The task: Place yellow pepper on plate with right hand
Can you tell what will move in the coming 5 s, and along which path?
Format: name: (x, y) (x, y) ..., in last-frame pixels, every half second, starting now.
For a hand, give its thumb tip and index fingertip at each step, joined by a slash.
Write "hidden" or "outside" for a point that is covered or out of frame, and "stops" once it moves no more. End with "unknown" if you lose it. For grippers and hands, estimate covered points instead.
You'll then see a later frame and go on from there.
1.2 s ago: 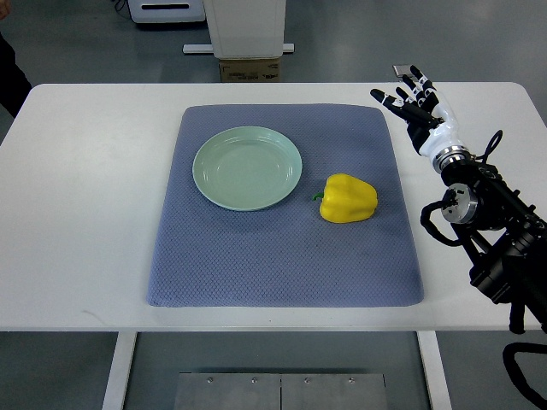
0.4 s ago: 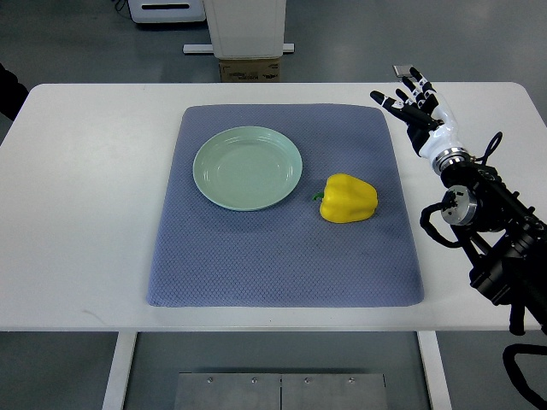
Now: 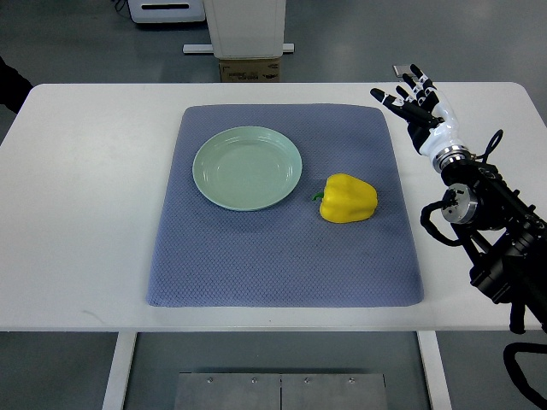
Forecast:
yellow bell pepper: (348, 198) (348, 198) (348, 198) (348, 198) (348, 198) (348, 198) (348, 198) (347, 199) (341, 198) (320, 156) (298, 132)
right robot hand: (371, 91)/(412, 65) (371, 89)/(412, 62) (373, 93)/(414, 58) (358, 109)/(393, 56) (348, 147)/(365, 80) (346, 187)/(346, 114) (339, 215)/(332, 144) (330, 218)/(321, 156) (321, 211)/(314, 171) (299, 166)/(294, 134) (276, 141)/(274, 109)

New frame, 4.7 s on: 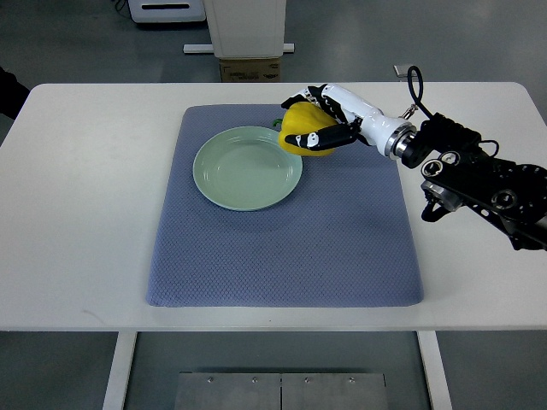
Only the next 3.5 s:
yellow bell pepper: (307, 129) (292, 134) (282, 147) (275, 168) (266, 169) (260, 168) stops
right robot hand: (285, 138)/(282, 106) (270, 143)/(269, 111) (259, 156)/(258, 125) (253, 179)/(250, 149) (248, 167)/(253, 112) (252, 139)/(270, 69) (293, 107)/(330, 57) (346, 102)/(391, 71)

